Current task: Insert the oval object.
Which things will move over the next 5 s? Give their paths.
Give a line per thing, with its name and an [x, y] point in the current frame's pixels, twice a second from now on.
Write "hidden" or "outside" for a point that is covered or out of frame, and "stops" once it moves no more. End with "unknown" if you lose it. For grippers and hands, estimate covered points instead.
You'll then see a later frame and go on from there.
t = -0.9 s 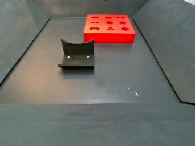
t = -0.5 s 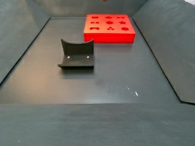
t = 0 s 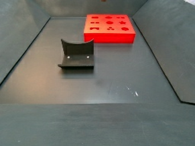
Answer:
brown oval peg: [104, 1] [103, 1] hidden hidden [97, 1] [98, 1] [101, 3] [103, 4] [104, 5] [105, 6] [106, 8]

